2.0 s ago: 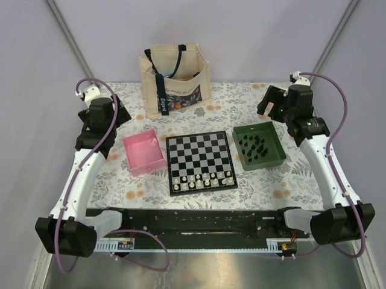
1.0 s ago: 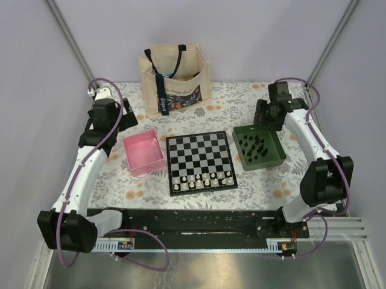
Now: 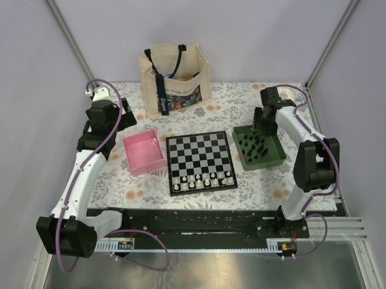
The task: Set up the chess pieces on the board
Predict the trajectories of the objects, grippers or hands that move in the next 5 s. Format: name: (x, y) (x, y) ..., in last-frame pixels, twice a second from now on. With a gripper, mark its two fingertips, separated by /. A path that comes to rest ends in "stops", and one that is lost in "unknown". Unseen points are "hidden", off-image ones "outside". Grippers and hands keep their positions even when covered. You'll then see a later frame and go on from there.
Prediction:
robot's right gripper: (255, 134)/(266, 135) (255, 138)/(263, 139) (255, 137)/(263, 138) (255, 137)/(263, 138) (254, 137)/(263, 138) (254, 139)/(262, 140) (258, 134)/(268, 135) (263, 137)/(270, 139) stops

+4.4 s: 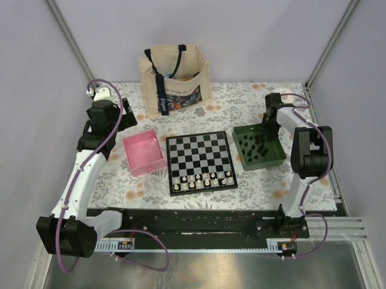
black chess pawn: (262, 141) (262, 141) (262, 141) (262, 141) (263, 140) (268, 127) (242, 128) (222, 133) (221, 139) stops
robot's right gripper: (262, 139)/(268, 140) (262, 139)/(267, 140) (263, 139)/(266, 140) (263, 139)/(265, 140) (264, 139)/(265, 140) (269, 126)/(270, 126) (245, 115)/(246, 116) (224, 131)/(224, 131) (222, 138)/(223, 138) stops

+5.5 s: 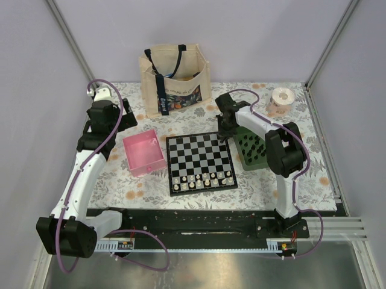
robot's right gripper: (222, 140)/(223, 140) (219, 141)/(227, 141) (226, 121)/(235, 121) (246, 129)/(252, 130) (244, 129)/(249, 130) (244, 134)/(249, 135) (244, 137)/(249, 137) (243, 133)/(248, 133) stops

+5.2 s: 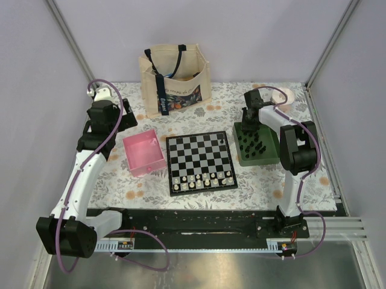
black chess pawn: (245, 133) (245, 133) (246, 132) (240, 128) (223, 133) (214, 140) stops
robot's right gripper: (244, 131)/(247, 131) (245, 131)/(247, 132) (246, 131)/(246, 131) (250, 123)/(250, 123) (216, 130)/(216, 130) (215, 138)/(216, 138) (215, 140)/(215, 140) (214, 140)/(216, 140) (211, 136)/(217, 135) (242, 119)/(248, 119) (246, 130)/(251, 131)

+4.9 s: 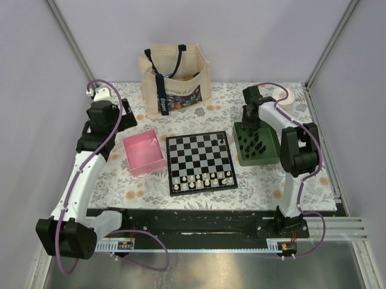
black chess pawn: (250, 135) (250, 135) (250, 135) (250, 135) (250, 135) (250, 135) (250, 135) (247, 132) (222, 128) (209, 139) (208, 142)
robot's right gripper: (245, 130)/(250, 130) (248, 131)/(254, 132) (248, 132)/(253, 133) (250, 133)/(254, 133) (251, 132)/(253, 132) (251, 132)/(254, 133) (252, 133)/(253, 133) (253, 129)/(253, 129) (232, 120)/(232, 120) (209, 138)/(209, 138) (209, 140)/(209, 140)

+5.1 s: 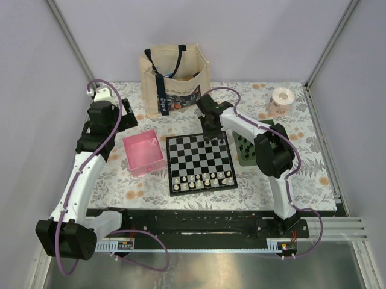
robot's right gripper: (209, 139)/(209, 139) (208, 140)/(209, 140) (205, 139)/(209, 138) (228, 122)/(236, 122) (254, 133)/(262, 135) (252, 136)/(260, 137) (250, 138)/(257, 139) (249, 141)/(255, 142) (249, 138)/(256, 139) (259, 135)/(266, 136) (258, 137)/(265, 139)

